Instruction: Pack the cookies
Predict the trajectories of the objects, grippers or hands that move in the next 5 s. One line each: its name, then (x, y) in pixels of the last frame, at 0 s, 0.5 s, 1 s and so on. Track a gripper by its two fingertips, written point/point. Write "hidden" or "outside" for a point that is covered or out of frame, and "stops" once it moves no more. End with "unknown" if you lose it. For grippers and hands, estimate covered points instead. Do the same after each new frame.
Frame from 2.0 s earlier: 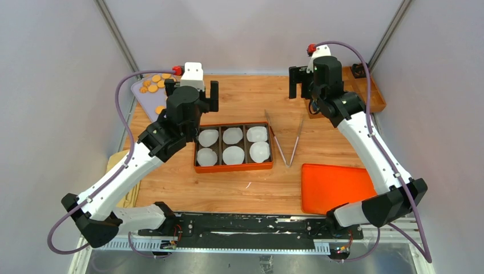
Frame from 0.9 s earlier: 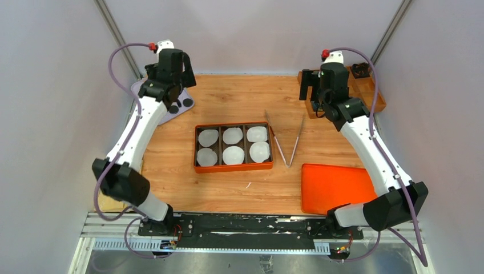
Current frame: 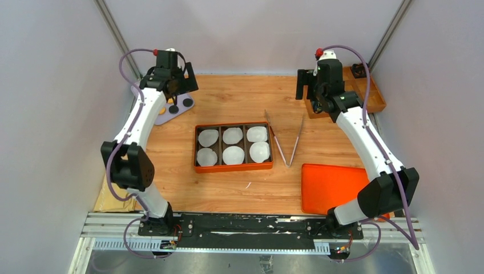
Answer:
robot's left gripper: (174, 92)/(195, 86) (173, 73)/(197, 70) (176, 80)/(200, 77) (172, 80)/(196, 76) (173, 86)/(194, 81) (185, 99)/(194, 97) (186, 95)/(197, 93) (188, 98)/(199, 95) (187, 98)/(195, 96) (185, 101)/(195, 98) (188, 98)/(197, 94)
robot's right gripper: (300, 90)/(323, 90) (299, 89)/(322, 89) (300, 91)/(323, 90) (302, 89)/(326, 89) (290, 93)/(313, 91) (288, 95)/(311, 93) stops

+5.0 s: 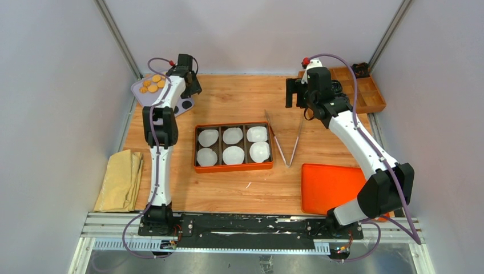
lavender cookie tray: (163, 97) (163, 97) (177, 97) (213, 99) (228, 100) stops
orange box with white paper cups: (234, 147) (234, 147) (234, 147) (234, 147) (234, 147) (234, 149) (234, 149) (234, 149) (234, 163) stops
robot's left gripper: (188, 97)/(197, 93) (192, 102)/(194, 101) (206, 104)/(207, 104) (241, 115)/(242, 115) (253, 121)/(253, 121) (247, 122)/(257, 123) (235, 106)/(251, 108) (214, 123)/(229, 123) (210, 136)/(226, 136) stops
robot's right gripper: (287, 98)/(309, 96) (287, 99)/(309, 97) (288, 99)/(309, 98) (289, 102)/(311, 100) (289, 105)/(310, 104) (285, 115)/(307, 115) (280, 147)/(301, 147) (280, 155)/(301, 155) (278, 151)/(298, 151) (277, 144)/(297, 145) (281, 140)/(291, 141)

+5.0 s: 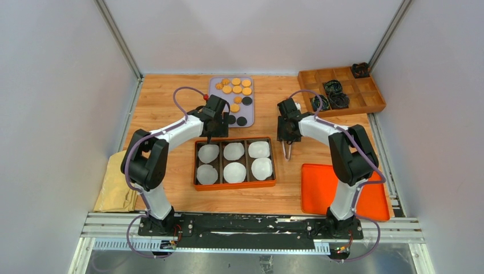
metal tongs: (287, 133) (293, 136) (299, 124) (300, 115) (290, 116) (264, 111) (259, 110) (259, 111) (259, 111) (258, 106) (254, 106)
robot's left gripper: (209, 135)/(224, 135) (208, 130)/(223, 130) (212, 121)/(228, 121) (214, 120)/(229, 120) (210, 118)/(226, 118) (202, 112)/(222, 112) (202, 114)/(221, 114) stops
robot's right gripper: (281, 140)/(291, 141) (290, 142)/(294, 142) (294, 127)/(300, 127) (295, 124)/(304, 123) (289, 122)/(298, 121) (263, 117)/(273, 115) (257, 115)/(266, 113) (257, 117)/(265, 114) (259, 117)/(267, 114) (259, 111)/(268, 107) (255, 111)/(264, 107)

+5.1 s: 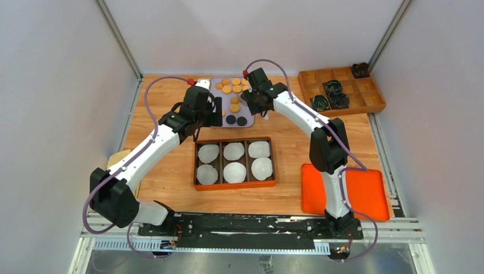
metal tongs: (253, 106) (249, 108) (248, 109) (249, 110) (250, 113) (229, 150) (226, 158) (225, 155) (225, 153) (226, 144) (230, 125)
dark round cookie: (244, 96) (237, 98) (237, 98) (238, 98) (237, 103) (214, 142) (209, 152) stops
robot's left gripper: (201, 117)/(221, 117) (201, 118)/(221, 118) (201, 118)/(221, 118) (200, 118)/(220, 118) (184, 114)/(203, 108) (178, 111)/(195, 102) (179, 111)/(196, 102) (181, 111)/(198, 102) (184, 109)/(201, 101) stops
robot's right gripper: (253, 112)/(261, 108) (248, 115)/(256, 111) (247, 114)/(255, 110) (248, 115)/(255, 112) (253, 118)/(260, 114) (236, 158)/(242, 151) (233, 165)/(239, 159) (230, 162)/(236, 155) (229, 161)/(236, 153) (230, 153)/(237, 146) (231, 128)/(240, 122)

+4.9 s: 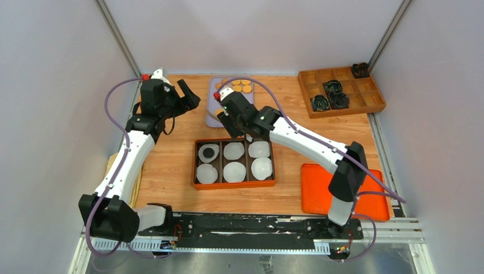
metal tongs: (229, 125) (233, 123) (231, 122) (239, 117) (245, 130) (249, 150) (250, 158) (244, 145) (239, 124) stops
orange round cookie: (220, 114) (220, 114) (219, 113) (225, 104) (228, 117) (233, 138) (235, 149) stops
robot's right gripper: (231, 130)/(240, 123) (234, 129)/(242, 123) (234, 127)/(238, 125) (241, 124)/(247, 121) (248, 160)/(253, 155) (253, 165)/(259, 160) (252, 166)/(262, 159) (249, 153)/(259, 146) (239, 129)/(249, 123) stops

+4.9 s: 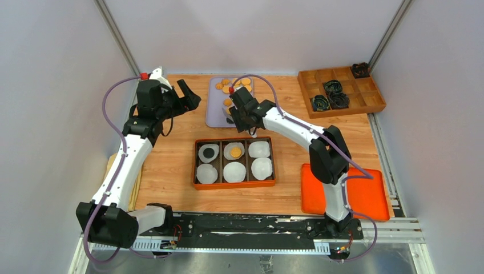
metal tongs: (240, 121) (240, 120) (259, 130) (275, 144) (274, 160) (277, 161) (273, 156) (264, 141) (246, 130) (241, 129) (239, 127)
orange round cookie: (231, 111) (231, 110) (247, 117) (260, 131) (259, 147) (263, 149) stops
robot's right gripper: (240, 127)/(249, 123) (242, 126)/(249, 123) (254, 117)/(262, 114) (275, 152)/(284, 149) (275, 168)/(284, 165) (277, 168)/(285, 164) (274, 166)/(284, 161) (262, 146)/(271, 142) (243, 136)/(252, 131) (243, 135)/(250, 131) (241, 133)/(248, 129)

